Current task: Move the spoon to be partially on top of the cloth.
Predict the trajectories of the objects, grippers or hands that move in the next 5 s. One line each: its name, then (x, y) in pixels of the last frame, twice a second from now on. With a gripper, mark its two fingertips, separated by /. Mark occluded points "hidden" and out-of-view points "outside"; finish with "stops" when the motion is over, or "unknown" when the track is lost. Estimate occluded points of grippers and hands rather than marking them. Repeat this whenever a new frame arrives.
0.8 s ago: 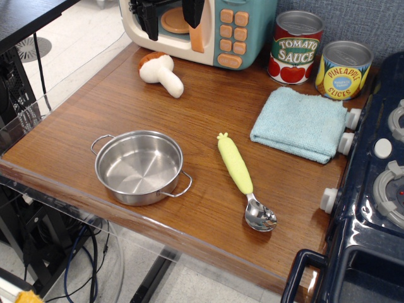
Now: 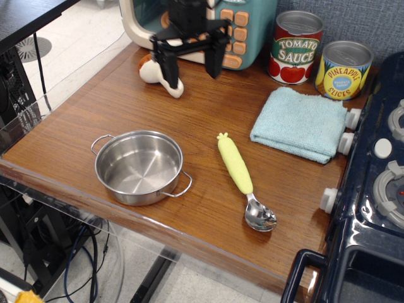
spoon with green handle: (245, 184) (245, 184) (245, 184) (245, 183) (245, 183) (245, 171) (248, 112) (254, 65) (253, 85) (261, 98) (263, 102)
black robot gripper: (173, 88)/(214, 78) (193, 126)/(237, 115) (208, 152)/(250, 141) (214, 159)/(249, 150) (220, 166)/(247, 159) (223, 162)/(245, 155) (223, 107)/(243, 99) (229, 66)/(242, 57) (230, 86)/(242, 76) (240, 99)/(252, 89) (238, 108)/(257, 91)

